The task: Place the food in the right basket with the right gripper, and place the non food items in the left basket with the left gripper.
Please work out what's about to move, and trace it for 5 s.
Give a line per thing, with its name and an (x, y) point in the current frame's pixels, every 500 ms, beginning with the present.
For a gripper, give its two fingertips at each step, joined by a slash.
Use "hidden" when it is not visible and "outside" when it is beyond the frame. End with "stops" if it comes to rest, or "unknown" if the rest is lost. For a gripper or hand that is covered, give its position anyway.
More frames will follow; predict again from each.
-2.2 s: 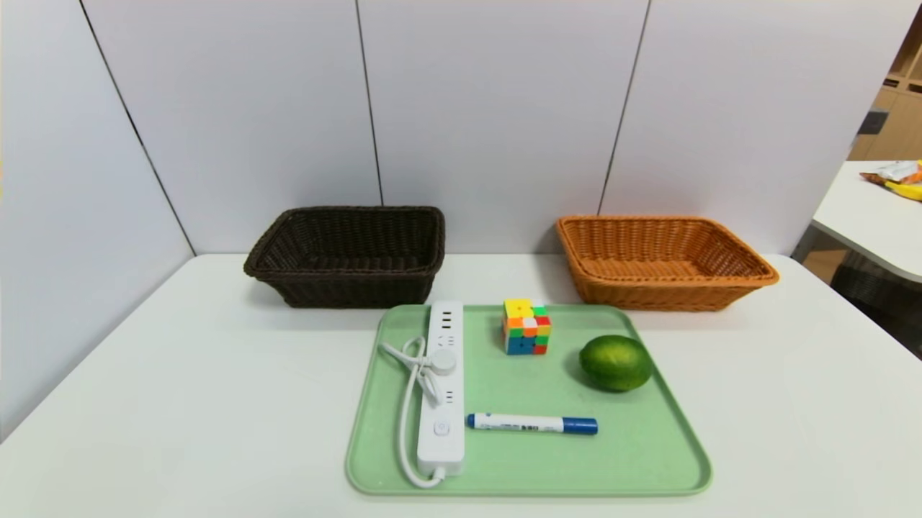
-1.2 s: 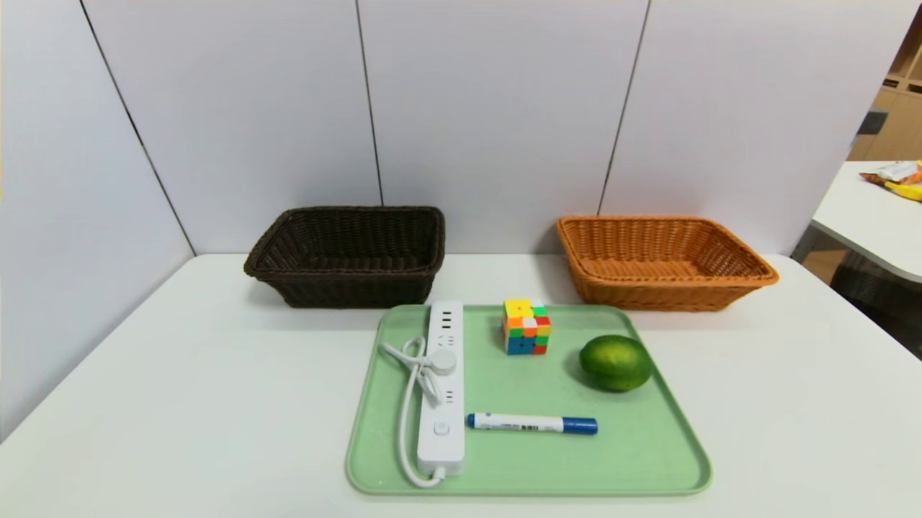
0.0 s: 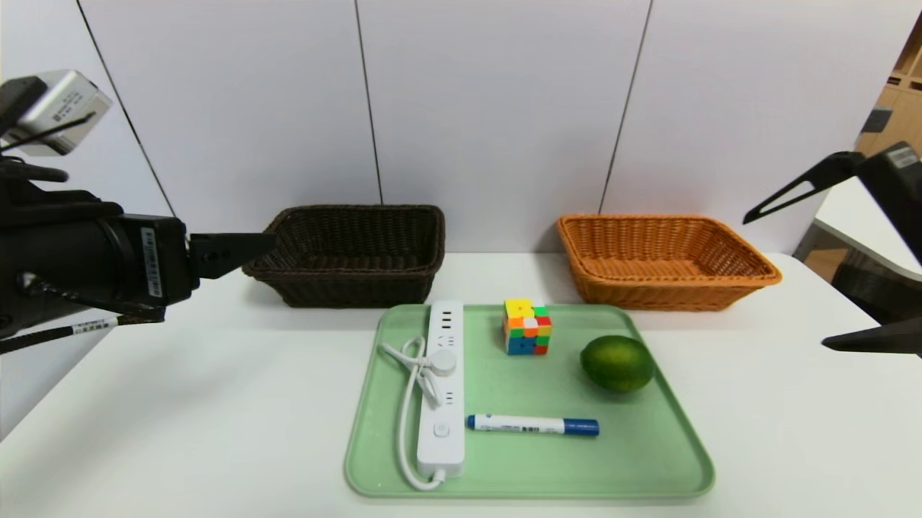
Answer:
green lime: (617, 363) (617, 363) (617, 363) (617, 363) (617, 363) (617, 363) (617, 363) (616, 363) (616, 355) (654, 292) (702, 218)
left gripper: (278, 240)/(202, 237) (312, 277)/(227, 258) (318, 291)/(230, 267) (317, 295)/(230, 272) (319, 298)/(233, 275) (323, 298)/(234, 275) (323, 299)/(235, 276) (322, 300)/(234, 277) (319, 307)/(233, 284) (318, 315)/(234, 292) (323, 313)/(240, 290)
right gripper: (743, 220)/(821, 342) (657, 274)/(729, 376) (630, 304)/(697, 395) (618, 309)/(676, 393) (606, 316)/(659, 394) (600, 325)/(650, 400) (593, 331)/(642, 404) (593, 336)/(634, 397) (590, 330)/(629, 387) (618, 269)/(667, 327) (661, 199)/(715, 249)

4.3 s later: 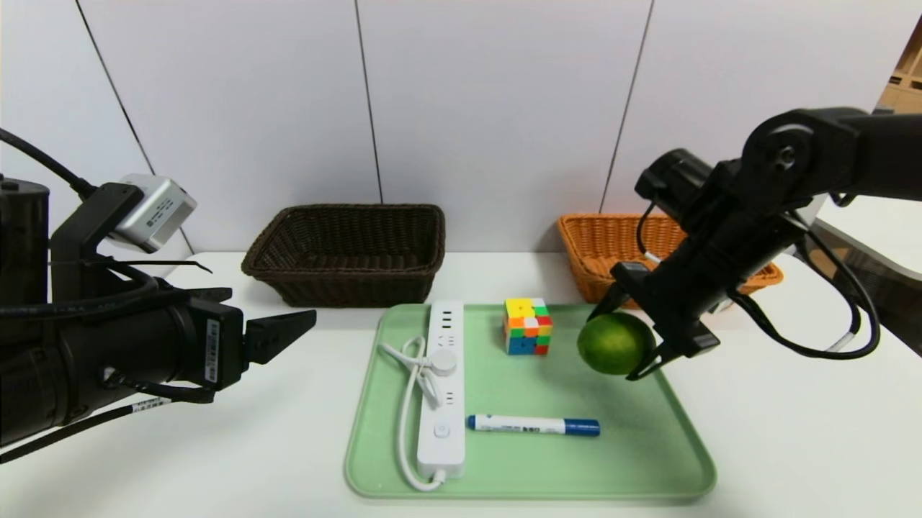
green lime: (617, 344) (698, 232) (700, 209) (693, 208) (680, 230) (665, 239) (649, 248) (666, 259) stops
left gripper: (317, 315)/(233, 292) (318, 315)/(235, 292) (328, 311)/(246, 286) (339, 307)/(258, 282) (348, 306)/(267, 281) (350, 308)/(270, 283) (353, 310)/(273, 285) (353, 301)/(274, 280) (352, 297)/(272, 278) (362, 298)/(280, 279) (424, 311)/(336, 291)
right gripper: (586, 319)/(628, 378) (655, 211)/(712, 268) (662, 192)/(712, 234) (661, 192)/(705, 223) (654, 213)/(697, 242) (650, 220)/(694, 248) (646, 226)/(692, 254) (655, 206)/(711, 237) (679, 167)/(753, 199) (706, 133)/(799, 163) (733, 135)/(838, 153)

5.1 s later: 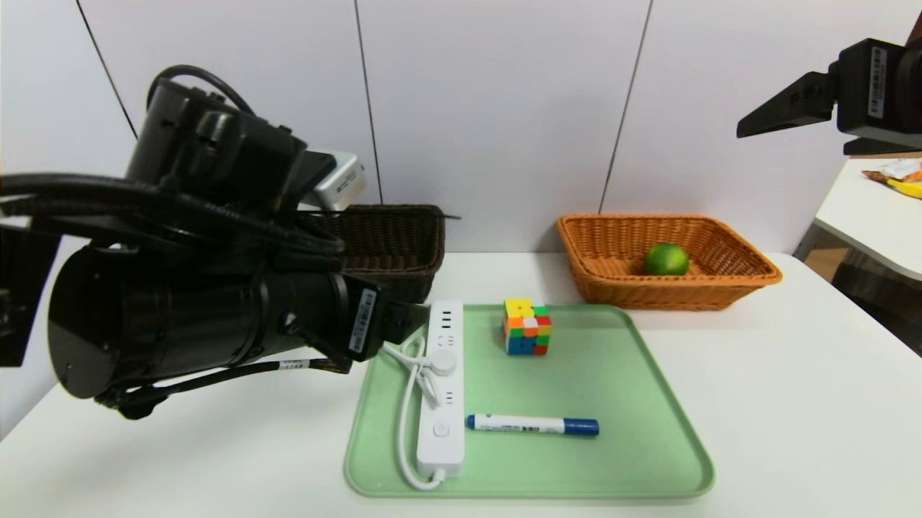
left gripper: (432, 312)/(343, 292) (458, 314)/(369, 301) (463, 327)/(371, 317) (470, 340)/(376, 333) (467, 350)/(377, 345) (465, 360)/(377, 356) (465, 363)/(379, 361) (470, 363)/(386, 363) (468, 363)/(385, 364) stops
right gripper: (736, 135)/(843, 151) (735, 202)/(846, 217) (730, 224)/(844, 239) (728, 223)/(840, 237) (732, 219)/(844, 234) stops

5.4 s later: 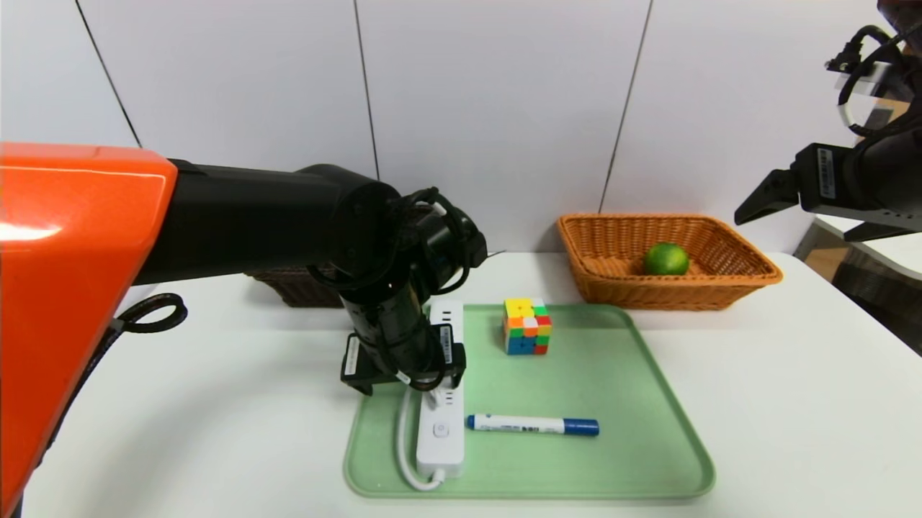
white power strip: (436, 390) (436, 390) (437, 388) (444, 381) (452, 373) (465, 369) (478, 366) (505, 339) (436, 243) (420, 150) (385, 150)
left gripper: (461, 368)/(383, 370) (445, 363)/(399, 366) (437, 357)/(412, 360) (442, 348)/(419, 351) (448, 338)/(425, 342) (460, 329)/(436, 334) (472, 321)/(447, 326) (497, 286)/(469, 297) (431, 207)/(406, 219) (410, 119)/(390, 135) (375, 127)/(356, 145)

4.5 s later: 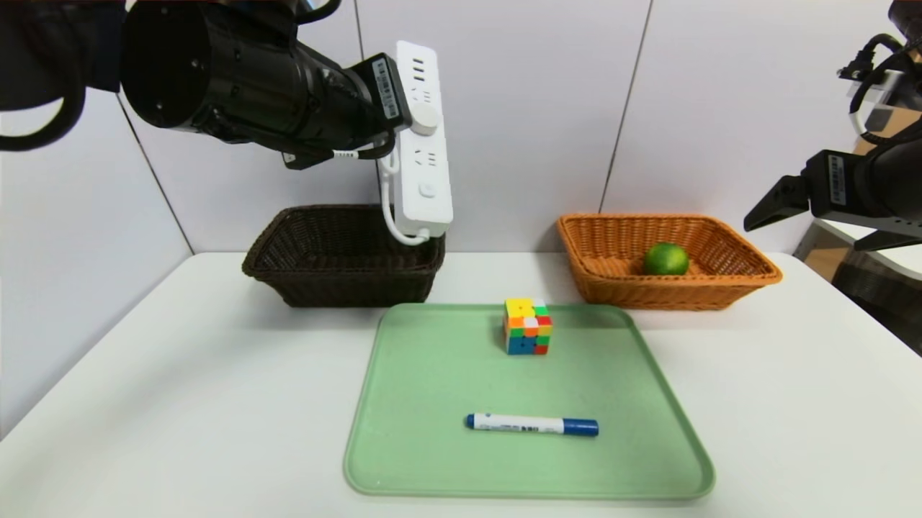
white power strip: (419, 144) (382, 150) (357, 162) (350, 183) (345, 200) (344, 211) (350, 222) (351, 232) (355, 245) (359, 259) (360, 262)
left gripper: (409, 114)/(389, 129) (372, 128)/(354, 147) (346, 145)/(330, 166) (337, 167)/(322, 188) (330, 185)/(316, 206) (330, 197)/(317, 217) (336, 211)/(323, 230) (337, 214)/(323, 236) (343, 196)/(323, 234) (349, 179)/(323, 232) (393, 183)/(349, 227)
right gripper: (745, 229)/(854, 246) (742, 230)/(852, 247) (738, 232)/(848, 250) (730, 237)/(842, 255) (728, 242)/(839, 259) (731, 246)/(842, 261) (733, 249)/(846, 264) (737, 248)/(850, 263) (735, 248)/(848, 264) (734, 249)/(846, 265) (727, 245)/(838, 264)

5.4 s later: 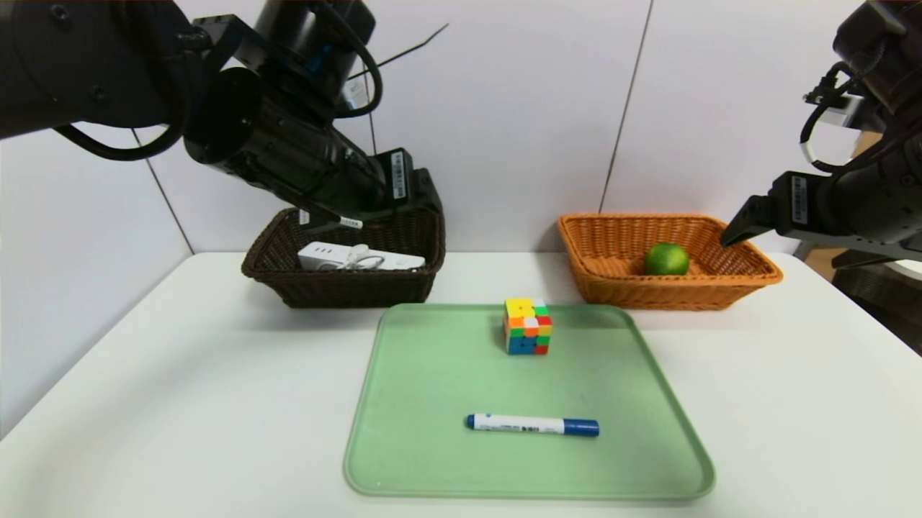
left gripper: (436, 191)/(376, 222) (523, 263)/(439, 275) (568, 316)/(488, 317) (581, 327)/(505, 325) (586, 333)/(512, 329) (583, 336)/(511, 331) (576, 337)/(504, 332) (573, 337)/(502, 332) (567, 336)/(501, 332) (558, 333)/(504, 330) (553, 332)/(506, 329)

